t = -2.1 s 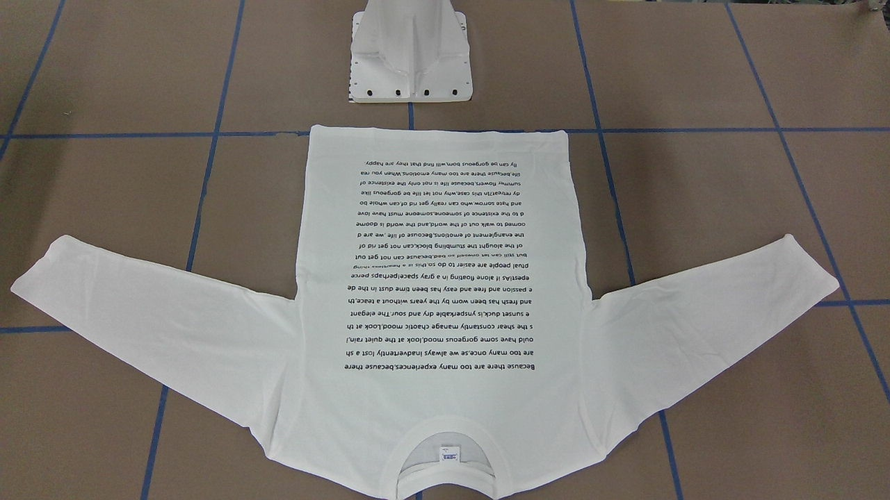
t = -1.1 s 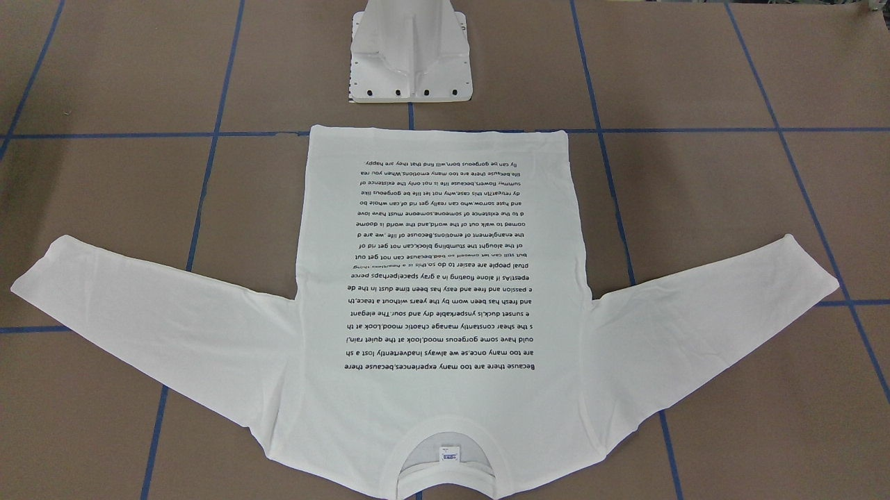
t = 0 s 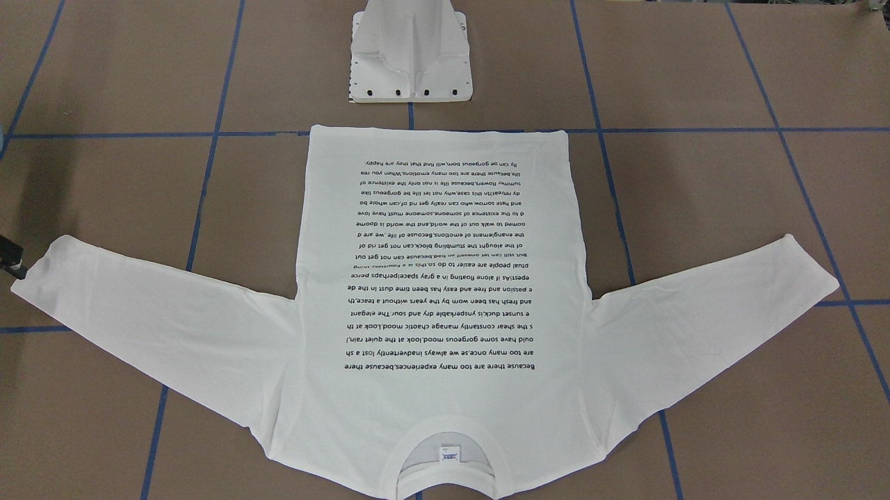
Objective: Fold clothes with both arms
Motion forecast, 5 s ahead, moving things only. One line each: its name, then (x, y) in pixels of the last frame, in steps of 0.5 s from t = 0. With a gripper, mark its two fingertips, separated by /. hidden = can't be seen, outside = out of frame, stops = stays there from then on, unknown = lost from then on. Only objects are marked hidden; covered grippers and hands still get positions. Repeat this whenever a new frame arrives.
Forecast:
white long-sleeve printed shirt: (438, 322) (438, 322) (438, 322) (438, 322) (438, 322) (438, 322) (443, 323) (452, 324) (462, 324) (473, 323) (480, 322)
robot's right gripper: (26, 277)/outside (46, 270)/outside (54, 267)/(7, 278) (54, 269)/(13, 278) (49, 278)/(31, 282) (35, 285)/(33, 286) (43, 274)/(42, 275) (99, 287)/(98, 287) (249, 273)/(248, 274) (419, 244)/(418, 244) (501, 243)/(500, 244)

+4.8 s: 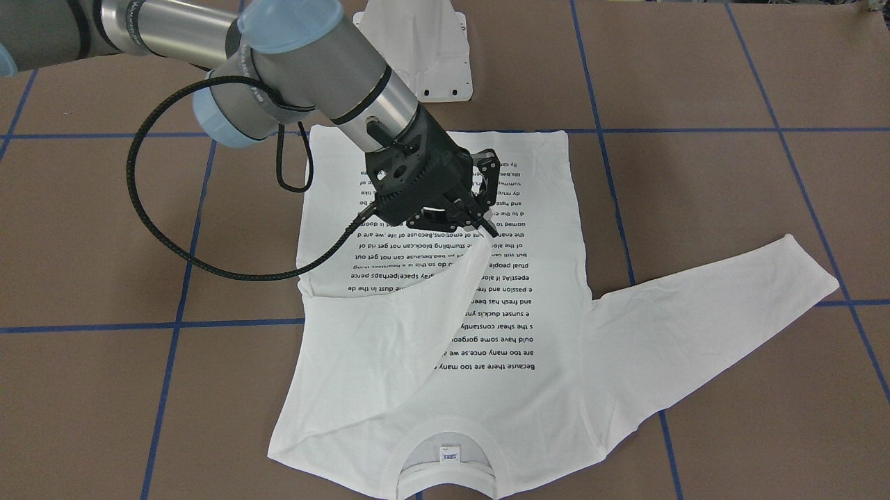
robot's left gripper: outside outside outside outside outside outside outside outside/(869, 252) (887, 251)/(840, 253) (860, 261)/(814, 261) (863, 265)/(816, 262)
robot's right gripper: (489, 234)/(488, 235) (511, 262)/(510, 263) (534, 299)/(533, 300) (558, 298)/(557, 298) (588, 280)/(555, 294) (593, 265)/(538, 283) (500, 240)/(440, 249) (350, 244)/(286, 249) (196, 271)/(126, 280) (160, 271)/(91, 282) (157, 270)/(90, 282)

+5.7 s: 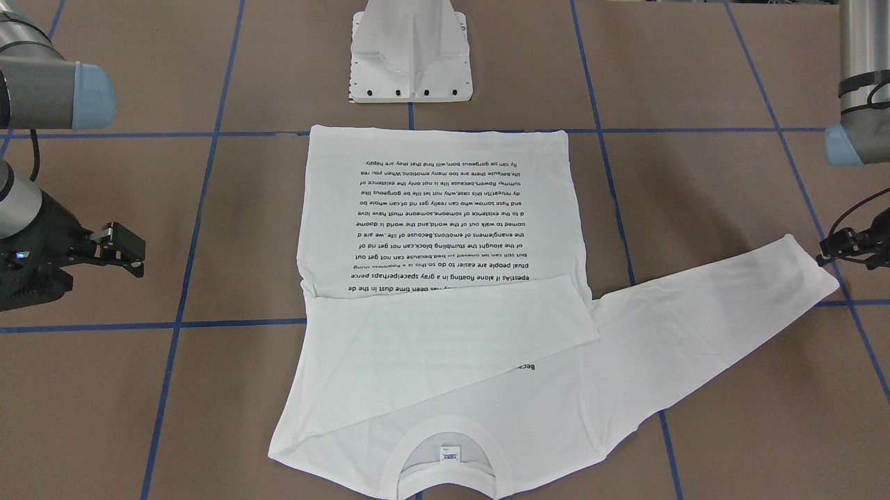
robot's left gripper: (865, 267)/(819, 264) (863, 272)/(818, 270) (857, 273)/(812, 271) (844, 273)/(800, 270) (839, 272)/(800, 269) (834, 272)/(802, 270) (827, 274)/(804, 273) (816, 276)/(809, 276) (810, 277)/(810, 277) (789, 292)/(788, 292) (725, 296)/(724, 296)
robot's right gripper: (140, 272)/(74, 285) (139, 272)/(73, 285) (138, 273)/(73, 285) (138, 273)/(73, 285) (139, 273)/(73, 285) (139, 273)/(73, 285) (139, 273)/(73, 285) (138, 273)/(72, 285) (136, 275)/(70, 287) (129, 277)/(64, 288) (113, 278)/(48, 287)

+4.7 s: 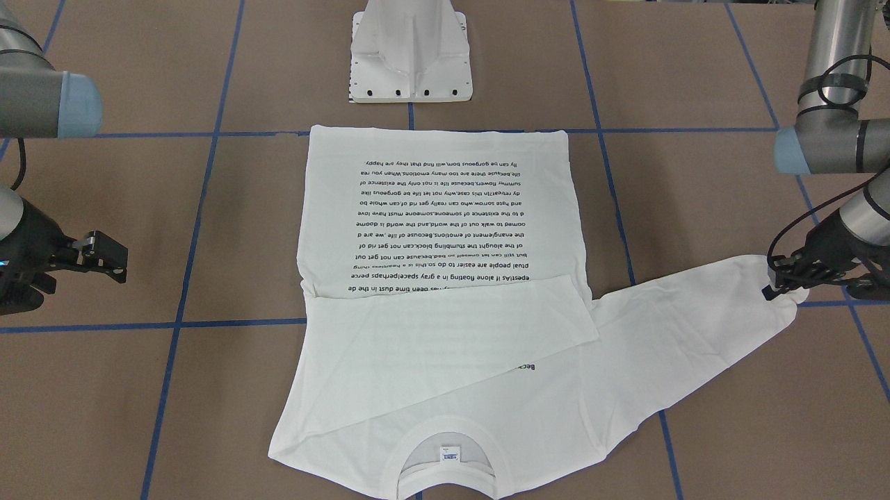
white long-sleeve printed shirt: (474, 322) (465, 322) (456, 321) (447, 320) (442, 318) stops
robot's left gripper: (769, 297)/(768, 297) (709, 290)/(708, 290) (586, 270)/(585, 270) (434, 264)/(433, 264) (364, 253)/(363, 254) (328, 263)/(327, 264) (284, 244)/(260, 244) (315, 252)/(263, 251) (367, 282)/(315, 281) (463, 276)/(413, 271) (543, 220)/(493, 209)
robot's right gripper: (123, 277)/(58, 288) (109, 279)/(44, 287) (59, 279)/outside (7, 265)/outside (3, 266)/outside (2, 270)/outside (3, 272)/outside (8, 272)/outside (43, 277)/outside (150, 259)/(95, 264) (254, 207)/(205, 210)

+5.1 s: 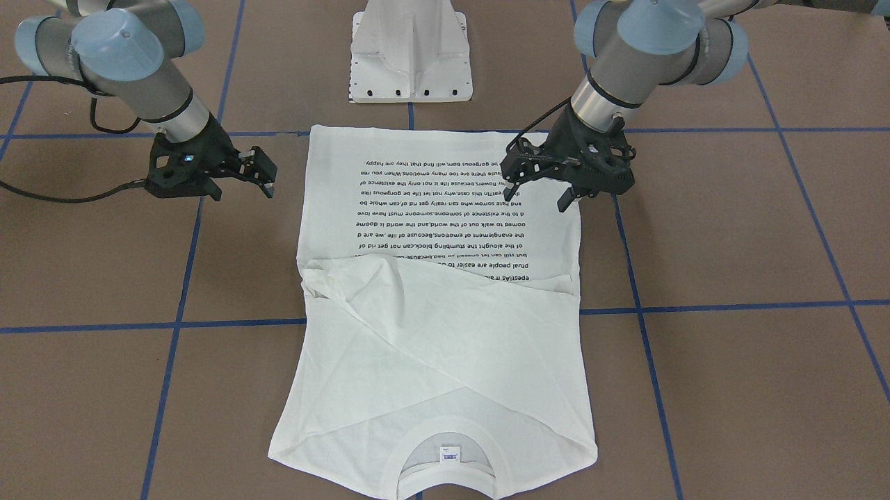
robot's left gripper: (555, 211)/(505, 201) (592, 189)/(543, 178) (593, 189)/(545, 178) (591, 189)/(543, 178) (590, 190)/(542, 178) (591, 190)/(543, 178) (591, 190)/(542, 179) (591, 190)/(542, 179) (591, 191)/(543, 179) (604, 186)/(557, 179) (571, 151)/(530, 150)
robot's right gripper: (270, 195)/(222, 198) (320, 135)/(274, 135) (346, 124)/(302, 123) (341, 133)/(298, 131) (337, 136)/(300, 133) (330, 136)/(307, 134) (328, 135)/(308, 133) (326, 136)/(309, 134) (321, 131)/(319, 131) (328, 125)/(327, 125) (333, 128)/(331, 128)

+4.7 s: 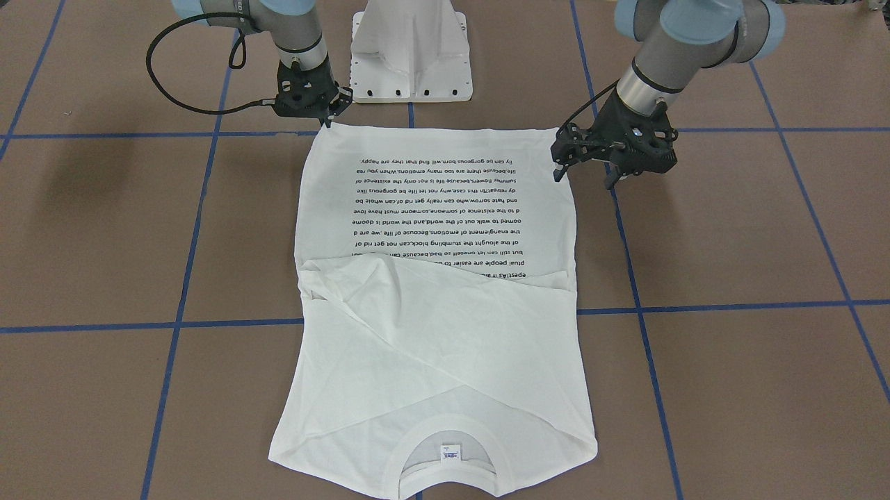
white long-sleeve printed shirt: (437, 314) (437, 314) (437, 314) (437, 314) (437, 314) (437, 314) (437, 314) (437, 314) (437, 312) (439, 292) (441, 274)
robot's left gripper: (600, 176)/(556, 172) (560, 141)/(520, 141) (560, 137)/(522, 139) (567, 138)/(531, 141) (566, 140)/(535, 143) (566, 143)/(541, 145) (564, 142)/(541, 145) (555, 142)/(544, 143) (545, 133)/(543, 133) (538, 93)/(537, 93) (531, 58)/(530, 57)
robot's right gripper: (330, 125)/(329, 125) (333, 130)/(331, 130) (332, 132)/(330, 132) (331, 133)/(329, 133) (329, 135)/(328, 135) (329, 136)/(327, 136) (328, 137)/(326, 137) (327, 138)/(325, 138) (324, 139)/(322, 139) (314, 125)/(312, 125) (295, 85)/(293, 85)

